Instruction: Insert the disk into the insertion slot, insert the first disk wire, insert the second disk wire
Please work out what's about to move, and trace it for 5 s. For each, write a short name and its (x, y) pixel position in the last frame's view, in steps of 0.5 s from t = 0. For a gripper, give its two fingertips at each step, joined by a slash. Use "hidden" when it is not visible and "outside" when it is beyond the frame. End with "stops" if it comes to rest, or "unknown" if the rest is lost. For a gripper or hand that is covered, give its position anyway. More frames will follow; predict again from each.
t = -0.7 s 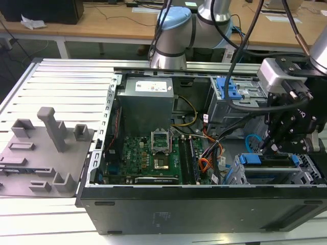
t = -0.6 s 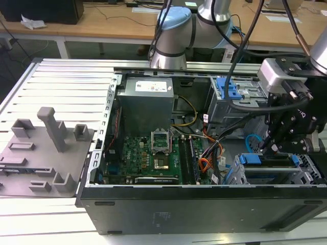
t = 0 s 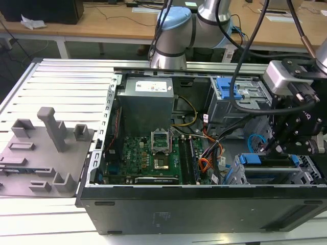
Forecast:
gripper: (269, 151)/(270, 154) (269, 153)/(270, 155) (268, 154)/(270, 157) (268, 155)/(269, 158) (267, 155)/(269, 159) (269, 151)/(272, 157) (274, 148)/(275, 148) (272, 152)/(272, 152) (271, 154)/(271, 154) (272, 158)/(273, 158) (274, 156)/(274, 156)

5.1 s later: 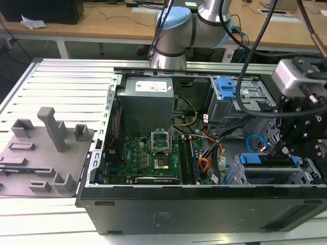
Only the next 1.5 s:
gripper: (275, 155)/(275, 155) (271, 154)/(271, 154) (265, 152)/(266, 153) (265, 151)/(265, 151)

